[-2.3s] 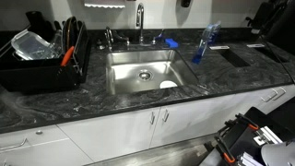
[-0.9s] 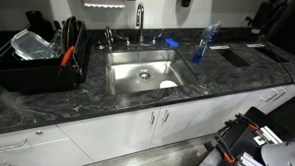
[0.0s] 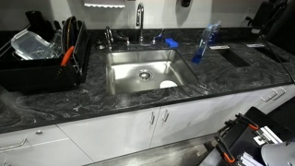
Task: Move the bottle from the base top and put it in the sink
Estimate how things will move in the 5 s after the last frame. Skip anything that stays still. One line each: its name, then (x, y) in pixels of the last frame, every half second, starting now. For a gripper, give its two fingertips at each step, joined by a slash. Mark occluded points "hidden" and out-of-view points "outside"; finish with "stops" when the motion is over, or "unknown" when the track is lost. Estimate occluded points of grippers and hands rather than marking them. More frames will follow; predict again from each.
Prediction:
black two-finger gripper: (252, 31)/(267, 37) (252, 31)/(267, 37) (252, 31)/(267, 37) (252, 31)/(267, 37) (252, 31)/(267, 37) (252, 31)/(267, 37) (252, 31)/(267, 37) (244, 34)/(262, 38) (220, 32)/(248, 37) (210, 34)/(238, 37) (203, 34)/(228, 36)

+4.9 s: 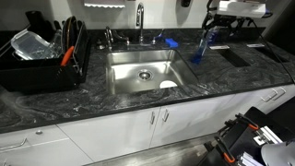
clear bottle with blue liquid: (202, 46) (202, 46) (202, 46) (202, 46) (202, 46) (202, 46) (201, 46) (194, 46) (180, 45) (181, 56) (181, 63)
black two-finger gripper: (204, 35)/(231, 37) (199, 33)/(221, 35) (196, 31)/(217, 33) (196, 32)/(215, 34) (199, 32)/(215, 34) (202, 33)/(214, 35) (203, 33)/(211, 34) (197, 32)/(205, 33) (184, 31)/(193, 34) (184, 44)/(191, 46) (183, 53)/(190, 56)

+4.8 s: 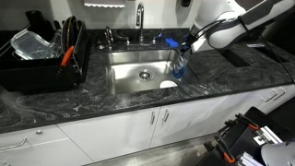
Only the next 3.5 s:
clear bottle with blue liquid: (182, 62) (181, 66) (179, 67) stops
black two-finger gripper: (183, 51)/(190, 54) (182, 55)/(189, 59) (181, 57)/(188, 60) (180, 59)/(187, 62) (178, 59)/(188, 63) (177, 59)/(193, 62) (183, 57)/(199, 57) (189, 56)/(205, 53)

